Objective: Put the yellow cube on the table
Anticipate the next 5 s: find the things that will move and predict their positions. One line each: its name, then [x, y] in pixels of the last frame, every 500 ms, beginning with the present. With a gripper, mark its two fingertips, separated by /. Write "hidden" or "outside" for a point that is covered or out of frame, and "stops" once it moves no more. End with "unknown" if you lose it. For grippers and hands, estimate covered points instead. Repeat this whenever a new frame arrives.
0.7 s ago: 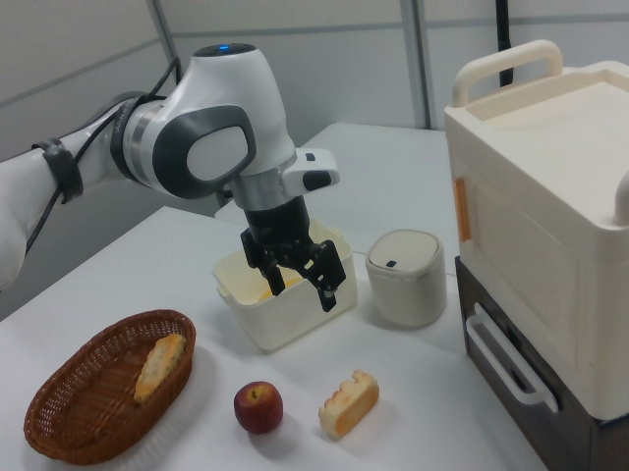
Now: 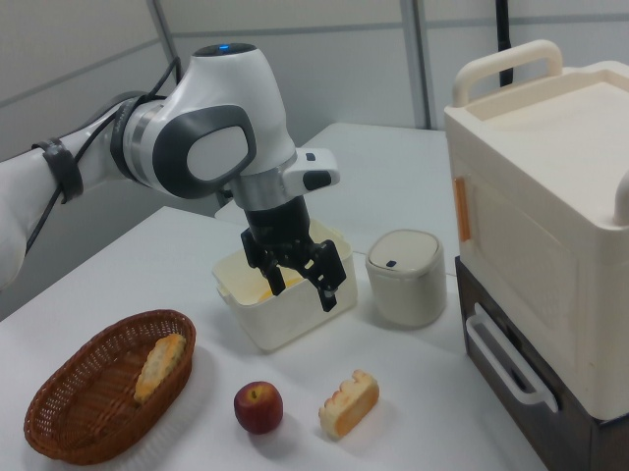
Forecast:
gripper: [330, 308]/[283, 294] [329, 308]/[282, 293] [329, 308]/[282, 293] [330, 308]/[283, 294] [330, 308]/[283, 294] [330, 308]/[283, 294] [347, 322]/[300, 307] [402, 388]/[342, 365] outside/[377, 449] outside outside

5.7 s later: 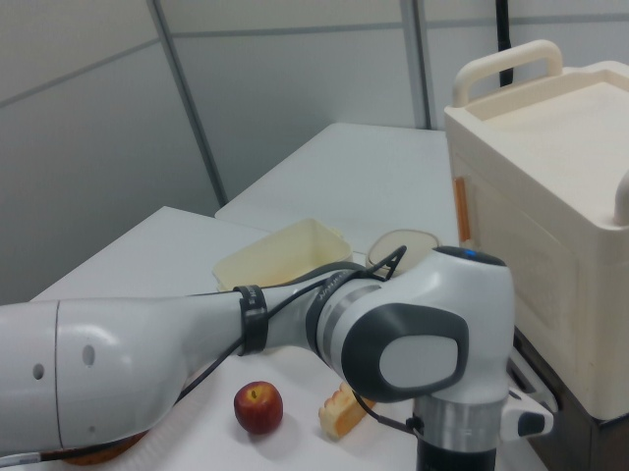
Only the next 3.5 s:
yellow cube: hidden hidden [370, 461] [331, 462] [291, 462] [286, 462] stops
gripper: outside outside [376, 449]/[338, 441] [333, 410]/[276, 401] [325, 366]/[267, 361] [327, 318]/[278, 307] [332, 307]/[287, 293] unknown

